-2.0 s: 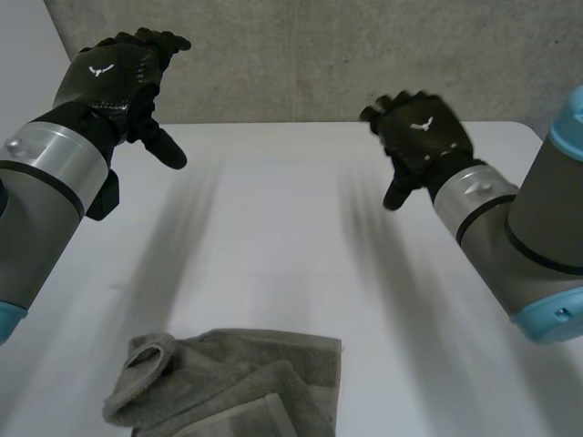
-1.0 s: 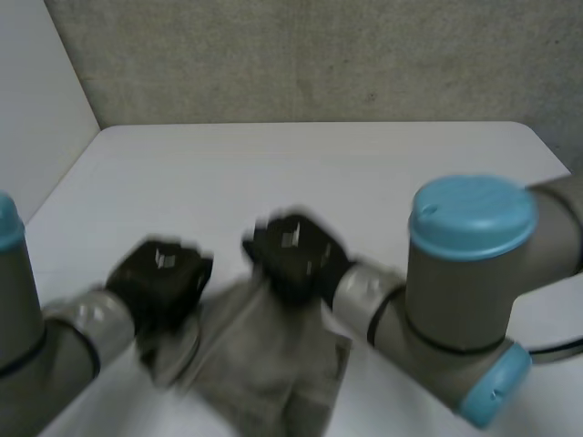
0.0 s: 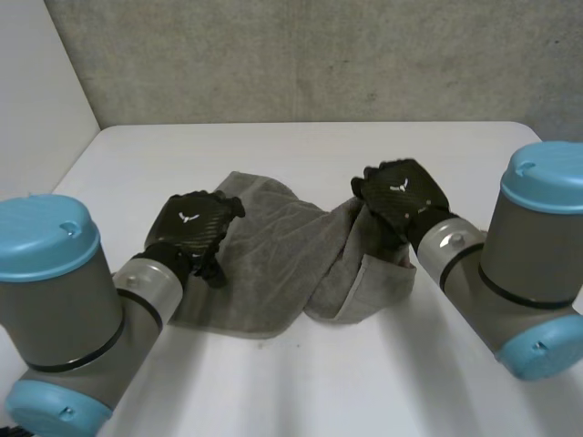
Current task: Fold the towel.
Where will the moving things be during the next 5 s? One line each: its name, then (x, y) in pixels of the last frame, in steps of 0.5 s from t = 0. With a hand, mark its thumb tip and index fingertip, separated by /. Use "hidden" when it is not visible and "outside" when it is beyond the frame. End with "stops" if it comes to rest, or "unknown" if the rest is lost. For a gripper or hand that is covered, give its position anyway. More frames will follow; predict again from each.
gray towel: (284, 263) (282, 260) (301, 244) (321, 243) (321, 242) (328, 240) (330, 234) (311, 240) (310, 225) (308, 209) (307, 216)
left robot hand: (220, 282)/(241, 214) (192, 314)/(214, 245) (202, 329)/(225, 255) (210, 321)/(230, 252) (235, 330)/(257, 278) (240, 323)/(256, 290) (204, 273)/(219, 244) (152, 273)/(177, 241) (128, 234)/(154, 201) (103, 194)/(131, 160) (100, 180)/(127, 148)
right robot hand: (388, 244)/(357, 191) (373, 323)/(340, 279) (462, 212)/(451, 182) (511, 204)/(504, 179) (510, 209)/(502, 185) (512, 216)/(506, 192) (514, 224)/(501, 200) (504, 275)/(466, 244) (524, 233)/(487, 196) (544, 190)/(509, 148) (544, 175)/(509, 132)

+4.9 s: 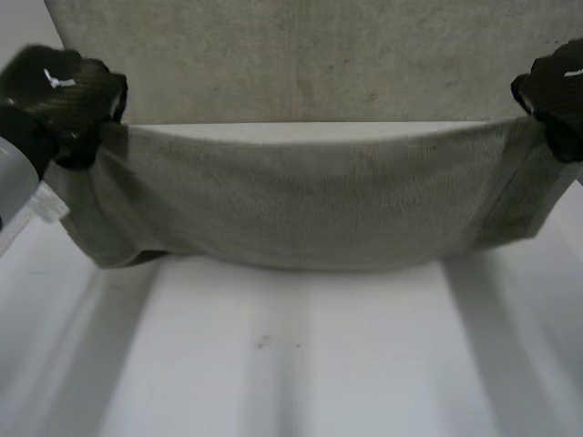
gray towel: (307, 197) (310, 262) (315, 195) (319, 224) (327, 259) (324, 237) (329, 239) (331, 241) (331, 241) (330, 239) (404, 255)
left robot hand: (84, 162)/(113, 127) (151, 229)/(172, 203) (165, 201)/(180, 174) (148, 273)/(174, 244) (149, 283)/(179, 249) (179, 214)/(197, 186) (191, 191)/(219, 142) (173, 237)/(210, 162) (175, 256)/(209, 179) stops
right robot hand: (560, 156)/(526, 109) (493, 227)/(459, 196) (475, 206)/(451, 174) (505, 271)/(466, 237) (530, 288)/(486, 255) (489, 224)/(469, 197) (486, 187)/(472, 140) (499, 270)/(472, 200) (504, 290)/(487, 249) (519, 275)/(502, 248) outside

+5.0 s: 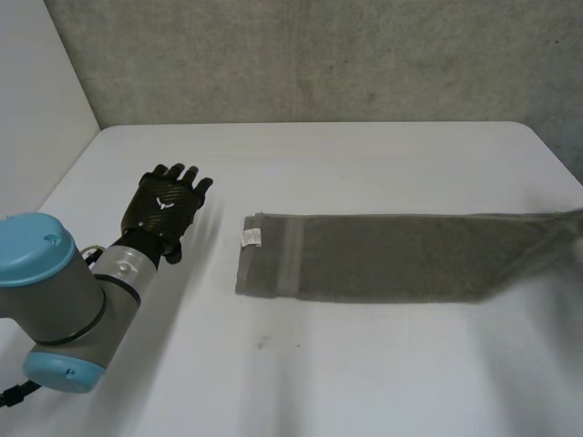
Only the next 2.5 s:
gray towel: (404, 255) (361, 251) (338, 255) (333, 256) (309, 259) (294, 260)
left robot hand: (175, 259)/(210, 182) (177, 257)/(211, 179) (194, 249)/(227, 167) (243, 247)/(272, 158) (223, 235)/(248, 145) (211, 228)/(234, 137)
right robot hand: outside (317, 236)/(285, 193) (331, 266)/(290, 204) (431, 286)/(412, 246) (348, 267)/(320, 199) (299, 255)/(265, 171)

